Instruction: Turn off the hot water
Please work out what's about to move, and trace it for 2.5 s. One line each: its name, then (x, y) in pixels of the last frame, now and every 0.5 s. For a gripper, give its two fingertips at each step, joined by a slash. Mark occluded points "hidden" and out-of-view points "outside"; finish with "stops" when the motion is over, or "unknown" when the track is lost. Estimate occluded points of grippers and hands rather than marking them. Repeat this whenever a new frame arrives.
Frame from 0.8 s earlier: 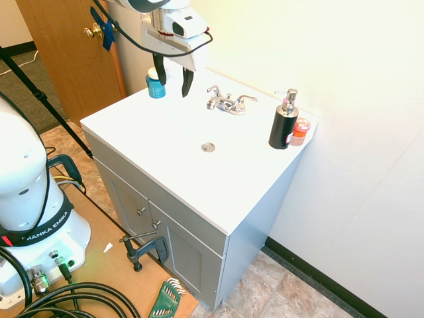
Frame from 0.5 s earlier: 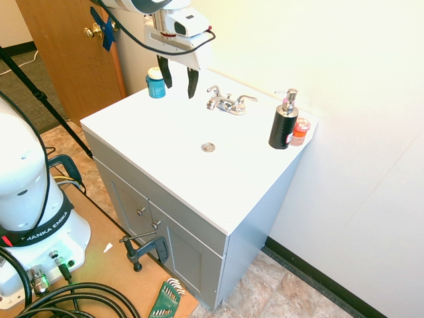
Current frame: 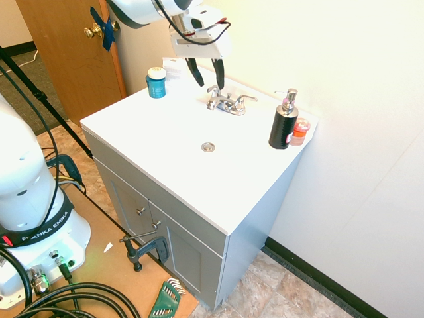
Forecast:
gripper: (220, 87)/(202, 84) (228, 75)/(211, 75) (233, 86)/(216, 85) (229, 91)/(213, 90) (224, 85)/(208, 83) (212, 87)/(196, 81)

